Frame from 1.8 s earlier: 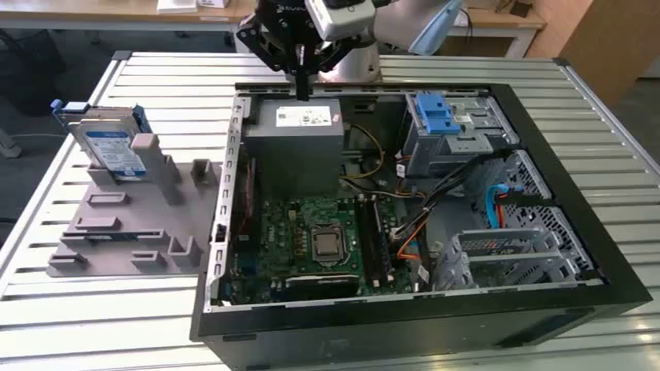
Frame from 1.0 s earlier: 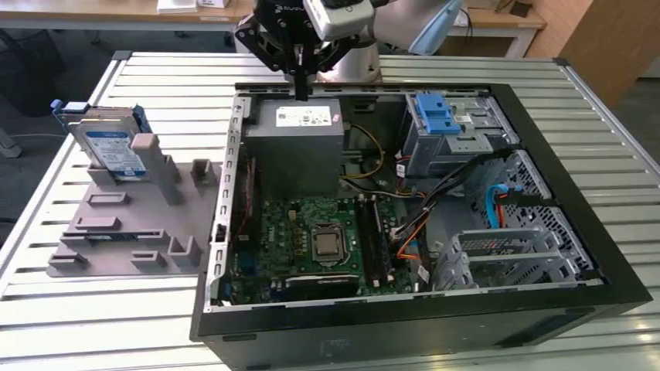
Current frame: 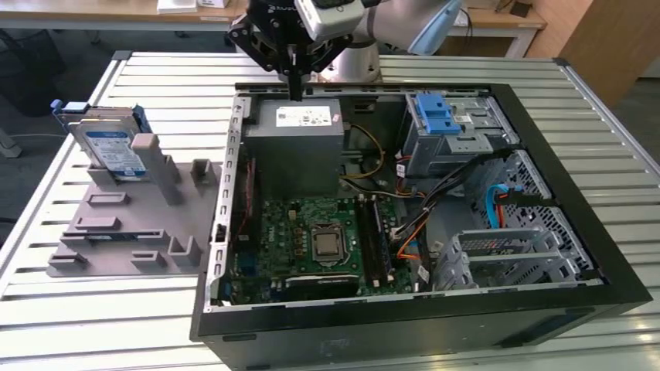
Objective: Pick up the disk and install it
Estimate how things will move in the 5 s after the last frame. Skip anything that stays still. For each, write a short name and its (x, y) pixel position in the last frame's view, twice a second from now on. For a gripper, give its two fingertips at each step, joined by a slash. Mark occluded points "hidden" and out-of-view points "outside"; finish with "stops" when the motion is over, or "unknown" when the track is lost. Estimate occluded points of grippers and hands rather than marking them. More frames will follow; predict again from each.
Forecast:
black robot gripper: (293, 100)/(299, 100) (291, 100)/(297, 100) (289, 100)/(295, 100) (287, 100)/(293, 100) (285, 100)/(292, 100) (283, 100)/(289, 100) (279, 100)/(285, 100) (276, 100)/(282, 100) (272, 100)/(278, 100) (267, 100)/(273, 100) (262, 100)/(268, 100)

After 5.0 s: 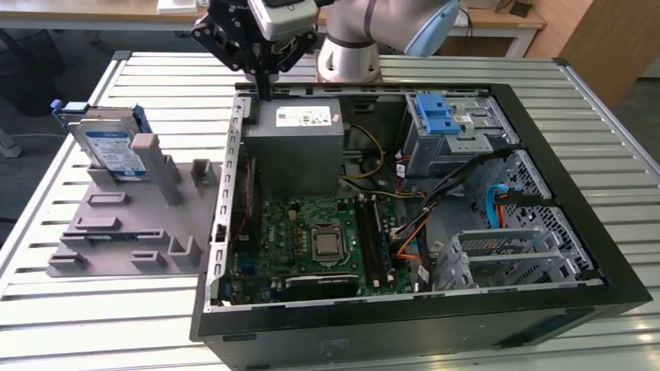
black robot gripper: (262, 100)/(268, 100) (257, 100)/(263, 100) (252, 100)/(258, 100) (247, 100)/(253, 100) (242, 100)/(249, 100) (239, 100)/(245, 100) (235, 100)/(242, 100) (231, 100)/(238, 100) (226, 100)/(234, 100) (222, 100)/(229, 100) (218, 100)/(225, 100)

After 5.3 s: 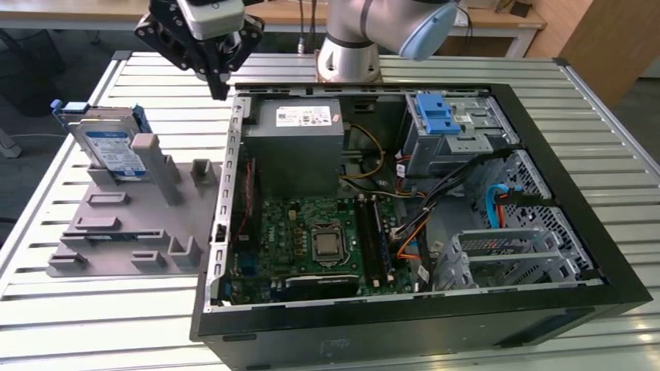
black robot gripper: (216, 99)/(223, 100) (210, 99)/(217, 99) (203, 99)/(210, 99) (196, 98)/(203, 99) (186, 98)/(194, 99) (177, 98)/(184, 98) (167, 98)/(174, 98) (158, 97)/(165, 98) (150, 97)/(157, 97) (143, 97)/(150, 97) (135, 96)/(142, 97)

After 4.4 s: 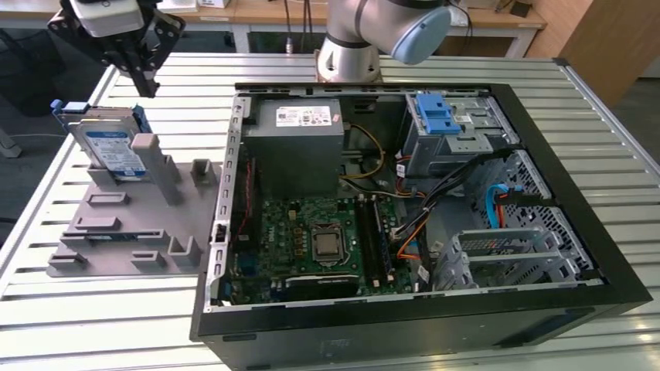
black robot gripper: (144, 97)/(152, 97) (136, 96)/(144, 97) (128, 96)/(136, 97) (123, 95)/(130, 96) (118, 93)/(125, 94) (112, 92)/(120, 93) (107, 91)/(114, 92) (104, 90)/(111, 91) (103, 90)/(110, 91) (99, 89)/(106, 90) (95, 89)/(102, 90)

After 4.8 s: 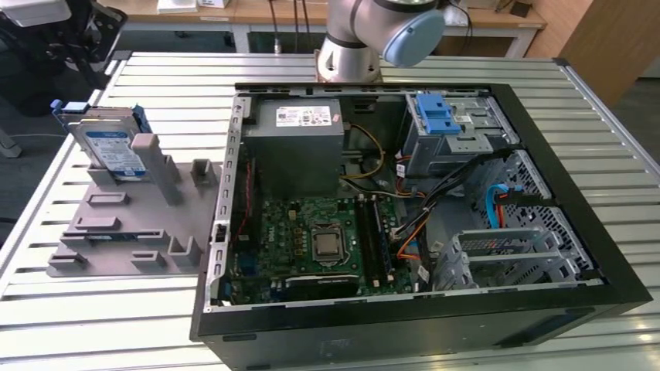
black robot gripper: (97, 89)/(104, 90) (91, 88)/(98, 89) (85, 88)/(92, 89) (80, 88)/(86, 89) (74, 88)/(80, 89) (68, 88)/(74, 90) (62, 89)/(68, 91) (56, 89)/(62, 91) stops

